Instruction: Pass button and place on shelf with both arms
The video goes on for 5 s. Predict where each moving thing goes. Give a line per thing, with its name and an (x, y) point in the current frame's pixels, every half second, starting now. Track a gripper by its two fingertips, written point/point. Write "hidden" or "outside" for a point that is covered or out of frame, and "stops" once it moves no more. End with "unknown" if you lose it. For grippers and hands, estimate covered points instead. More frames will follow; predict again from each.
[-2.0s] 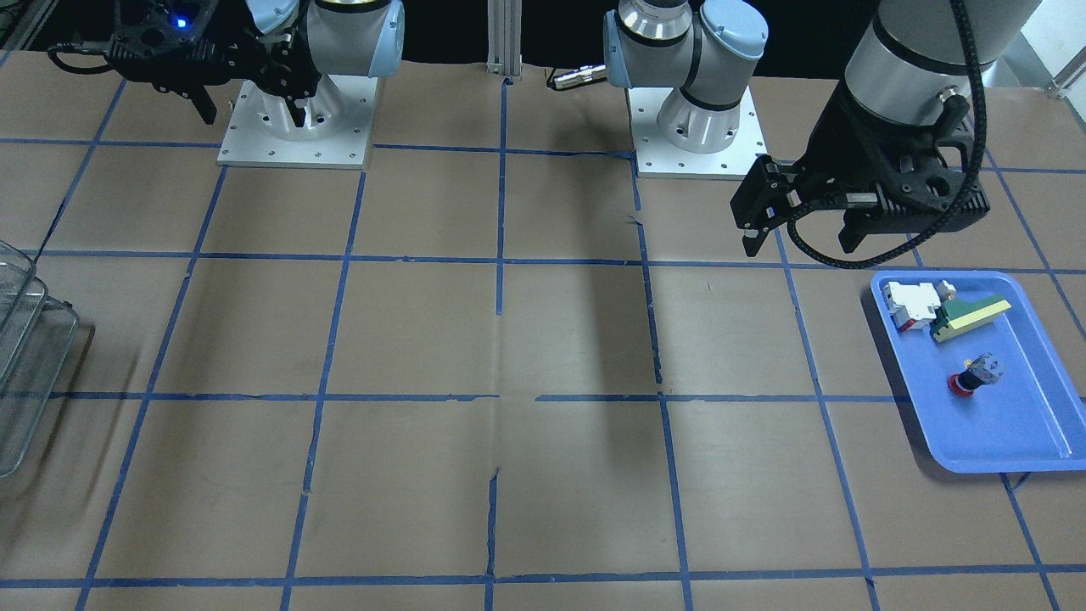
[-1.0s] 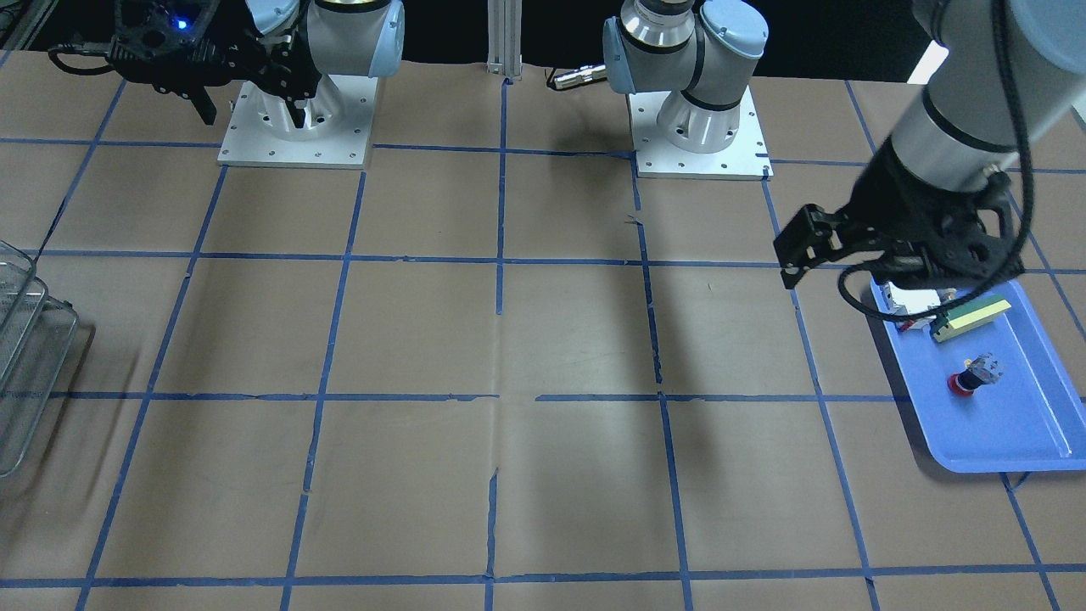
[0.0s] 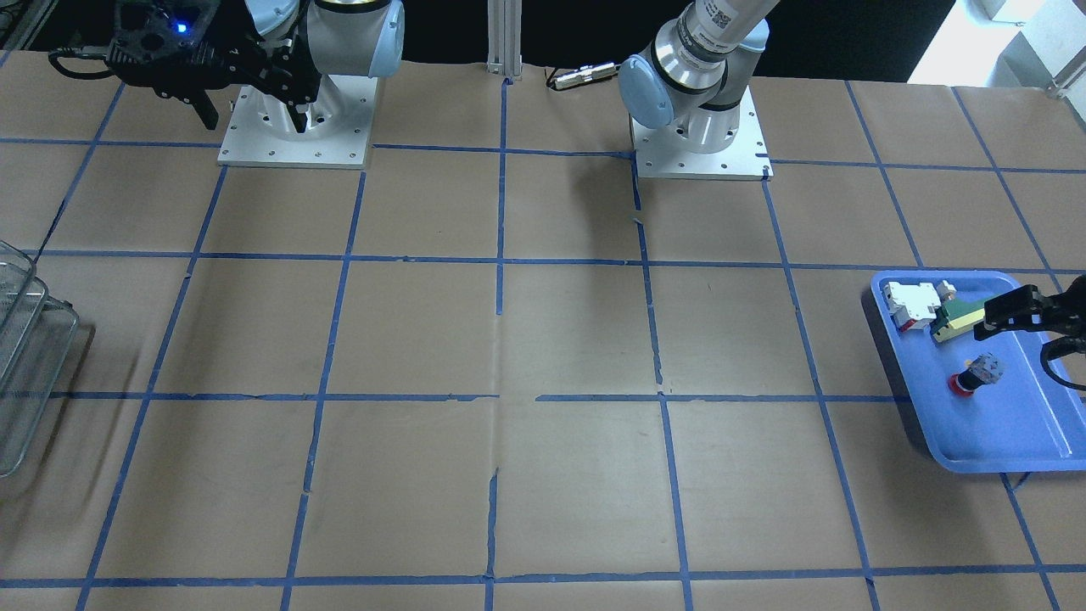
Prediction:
red push button: (976, 375) (976, 375) (976, 375) (976, 375) (977, 371) (943, 341) (840, 287) (725, 245) (613, 207) (576, 189) (545, 171)
robot's left gripper: (1040, 354)/(976, 336) (1041, 371)/(977, 342) (1023, 378)/(965, 347) (1011, 378)/(963, 352) (996, 372)/(971, 358) (980, 340)/(954, 328) (865, 286)/(846, 272) (746, 243)/(737, 223) (621, 208)/(622, 184) (586, 189)/(591, 165) (556, 170)/(559, 144)
robot's right gripper: (298, 129)/(218, 125) (294, 135)/(218, 121) (315, 145)/(247, 127) (369, 180)/(324, 156) (370, 202)/(350, 166) (388, 220)/(378, 174) (404, 218)/(404, 170) (409, 221)/(416, 169) (393, 223)/(411, 163) (401, 219)/(418, 154) (450, 202)/(457, 139)

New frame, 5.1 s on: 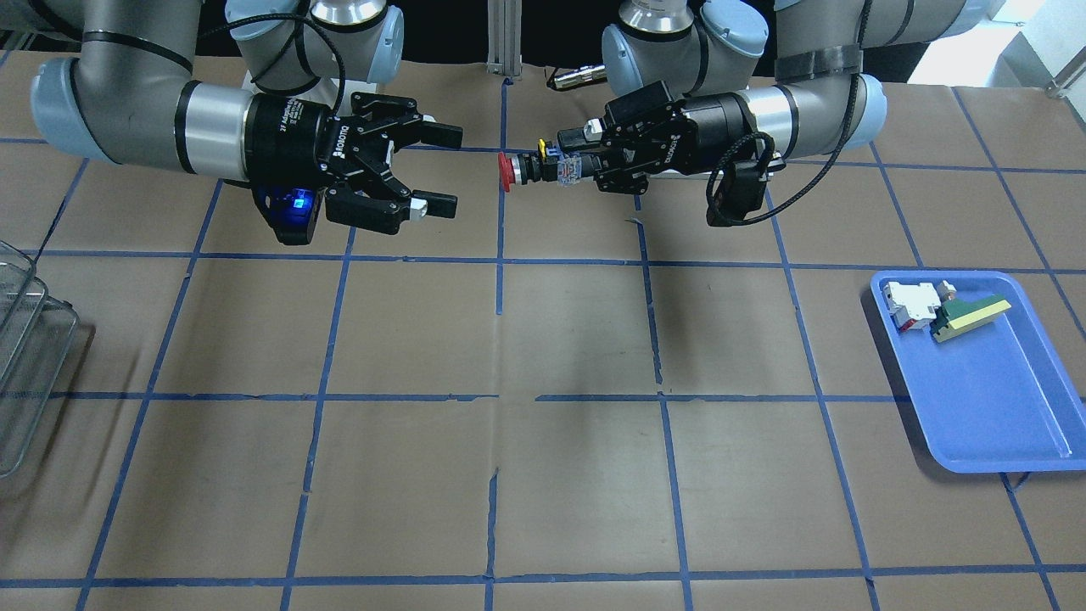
red push button: (540, 168) (538, 166) (536, 165) (536, 165) (535, 163) (533, 161) (530, 159) (488, 170) (421, 189) (353, 209) (165, 213)
robot's left gripper: (554, 168)/(556, 143) (550, 167)/(553, 141) (550, 166)/(553, 140) (550, 165)/(553, 140) (550, 165)/(553, 140) (550, 165)/(552, 140) (550, 167)/(553, 139) (560, 177)/(567, 124) (622, 215)/(616, 172) (735, 267)/(695, 247) (819, 265)/(743, 258)
robot's right gripper: (453, 204)/(459, 141) (470, 210)/(471, 146) (488, 204)/(486, 139) (510, 192)/(503, 129) (514, 189)/(506, 127) (522, 176)/(517, 140) (523, 172)/(519, 145) (512, 178)/(510, 153) (447, 201)/(444, 179) (354, 214)/(338, 201) (185, 212)/(155, 207)

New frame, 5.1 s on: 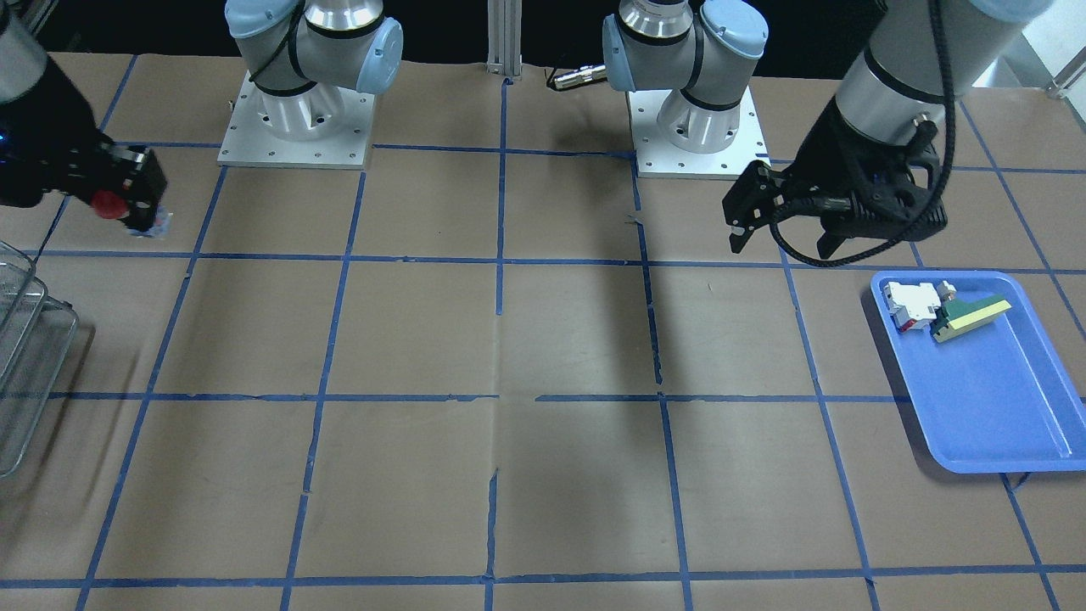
robot's left gripper: (816, 254)/(737, 248) (818, 225)/(735, 223) (829, 237)/(744, 235) (825, 238)/(740, 235) (826, 239)/(741, 237) (813, 234)/(730, 232) (808, 229)/(727, 232) (803, 227)/(722, 229) stops
robot's right gripper: (149, 213)/(117, 209) outside outside outside outside outside outside outside (89, 203)/(4, 200) (289, 177)/(208, 172) (320, 154)/(243, 146)

